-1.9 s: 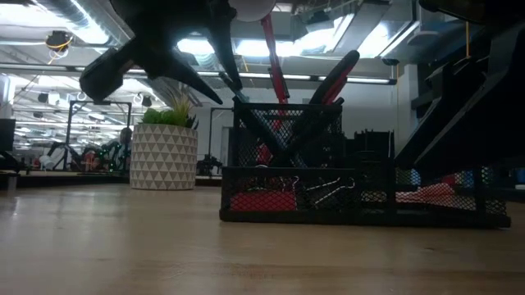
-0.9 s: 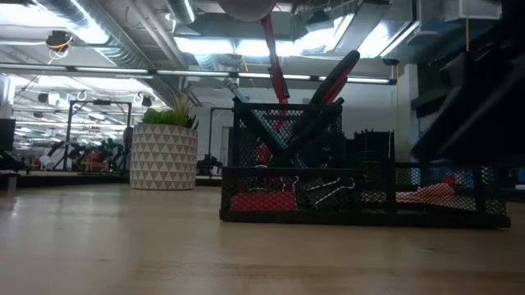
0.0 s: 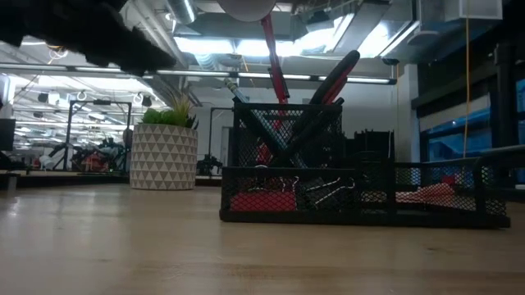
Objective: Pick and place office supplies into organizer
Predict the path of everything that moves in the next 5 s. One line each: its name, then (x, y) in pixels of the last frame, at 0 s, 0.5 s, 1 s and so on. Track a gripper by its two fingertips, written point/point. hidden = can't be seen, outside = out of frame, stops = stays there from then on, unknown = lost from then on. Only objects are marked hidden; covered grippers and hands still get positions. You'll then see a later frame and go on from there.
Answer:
pink sticky note pad: (424, 195) (424, 195) (424, 195) (424, 195) (424, 195) (424, 195) (412, 196) (364, 195) hidden hidden hidden
robot's left gripper: (174, 60)/(168, 56) (169, 82)/(165, 77) (173, 86)/(172, 82) (174, 83)/(173, 79) (174, 84)/(173, 80) (174, 84)/(173, 80) (174, 84)/(173, 81) (170, 95)/(169, 94) (170, 109)/(166, 115) (197, 133)/(192, 142) (225, 158)/(217, 170)
robot's right gripper: outside (422, 43)/(425, 55) (407, 85)/(421, 90) (424, 139)/(434, 137) (413, 170)/(413, 170) (430, 199)/(430, 199) (415, 201)/(415, 201) (380, 208)/(380, 208) (343, 211)/(343, 211) (299, 213)/(299, 213) (295, 211)/(295, 211)

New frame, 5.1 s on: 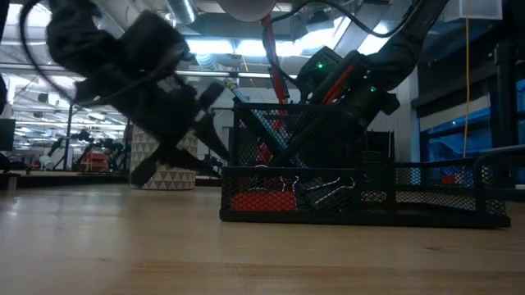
pink sticky note pad: hidden hidden hidden hidden hidden hidden hidden hidden hidden (219, 149) (224, 77)
robot's left gripper: (230, 162)/(221, 175) (234, 171)/(220, 185) (242, 184)/(228, 198) (249, 189)/(235, 202) (257, 182)/(245, 196) (255, 185)/(250, 190) (250, 190)/(249, 190) (248, 191)/(248, 191) (241, 196)/(241, 197) (223, 179)/(223, 180) (204, 81)/(204, 81)
robot's right gripper: (295, 211)/(296, 211) (295, 211)/(296, 211) (296, 210)/(296, 210) (294, 209)/(294, 209) (294, 209)/(294, 209) (293, 209)/(293, 209) (285, 202)/(285, 203) (280, 194)/(281, 199) (291, 154)/(292, 162) (318, 118)/(319, 127) (340, 139)/(338, 144)

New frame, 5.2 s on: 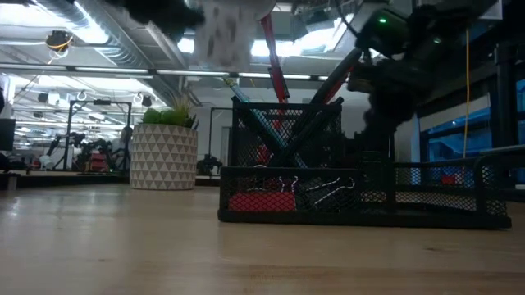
pink sticky note pad: (227, 29) hidden hidden (463, 52) (443, 92) (425, 133) (418, 154) (410, 168) (413, 173) (431, 199) (431, 199)
robot's left gripper: (204, 30)/(203, 30) outside outside outside (412, 76)/(412, 76) (402, 97)/(402, 97) (392, 141)/(392, 141) (388, 139)/(393, 146) (393, 131)/(400, 141) (402, 120)/(410, 130) (338, 8)/(343, 5)
robot's right gripper: (357, 151)/(354, 156) (402, 178)/(401, 186) (417, 185)/(413, 196) (430, 180)/(421, 192) stops

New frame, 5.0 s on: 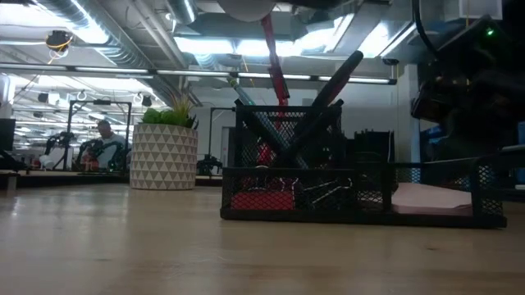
robot's left gripper: (338, 8)/(343, 5) (251, 37)/(252, 35) (195, 48)/(196, 47) (161, 55)/(161, 54) (138, 43)/(138, 42) (128, 42)/(128, 41) (125, 47)/(126, 46) (133, 66)/(134, 65) (137, 71)/(138, 71) (140, 88)/(141, 88) (140, 88)/(141, 88)
robot's right gripper: (430, 179)/(419, 190) (391, 113)/(379, 124) (392, 100)/(386, 109) (407, 83)/(400, 93) (416, 76)/(409, 85) (406, 77)/(407, 82) (406, 81)/(409, 85) (407, 79)/(407, 83) (401, 84)/(401, 88) (400, 89)/(401, 93) (400, 95)/(401, 99)

